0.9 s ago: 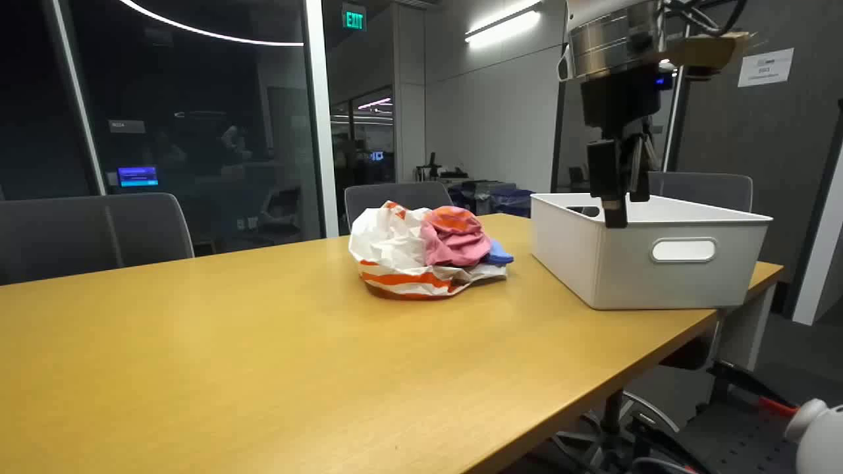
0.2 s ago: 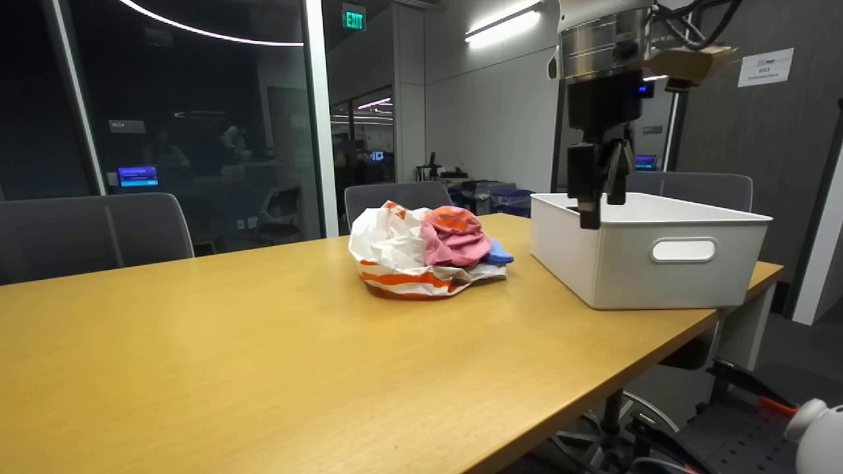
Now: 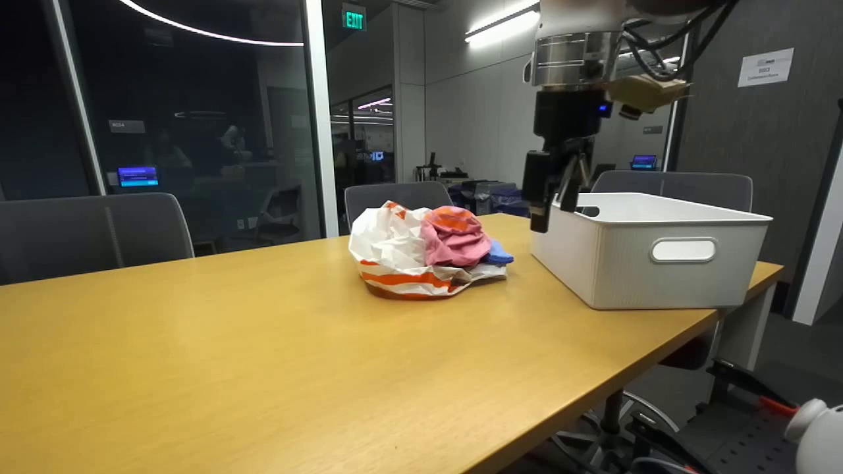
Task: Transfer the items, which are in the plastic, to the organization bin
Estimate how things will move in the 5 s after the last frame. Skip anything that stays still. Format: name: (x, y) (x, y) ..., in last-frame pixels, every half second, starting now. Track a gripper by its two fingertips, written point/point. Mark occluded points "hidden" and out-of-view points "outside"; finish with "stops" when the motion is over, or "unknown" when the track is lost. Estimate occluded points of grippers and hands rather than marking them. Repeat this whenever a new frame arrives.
pink cloth: (454, 237) (454, 237) (454, 237) (449, 244) (444, 245) (444, 237) (462, 198) (516, 155) (580, 161) hidden hidden
gripper: (567, 211)/(541, 230) (486, 198)/(459, 219) (469, 204)/(440, 225) (452, 245)/(424, 264) (437, 260)/(425, 267) (434, 246)/(432, 247) (450, 179)/(448, 180) (516, 128)/(513, 129) (595, 117)/(592, 119) (606, 168)/(591, 178) (569, 158)/(532, 175)

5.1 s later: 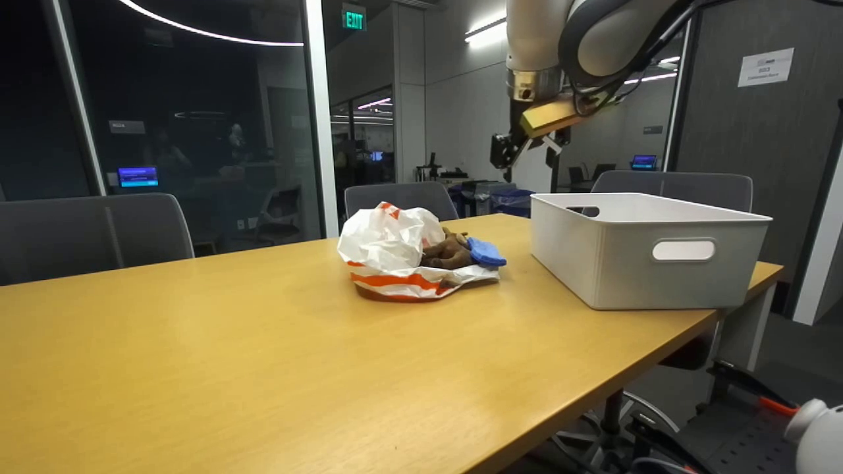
brown plush toy: (448, 252) (448, 252) (448, 252) (440, 254) (436, 252) (441, 213) (499, 176) (565, 158) (605, 204) hidden hidden
blue soft item: (486, 253) (486, 253) (486, 253) (476, 258) (472, 254) (476, 211) (533, 169) (599, 144) (636, 178) hidden hidden
gripper: (547, 166)/(509, 180) (504, 213)/(464, 224) (491, 239)/(454, 251) (473, 256)/(445, 266) (459, 257)/(451, 260) (458, 216)/(456, 217) (504, 159)/(502, 160) (590, 150)/(588, 151) (626, 185)/(615, 192) (640, 142)/(603, 159) (585, 100)/(540, 103)

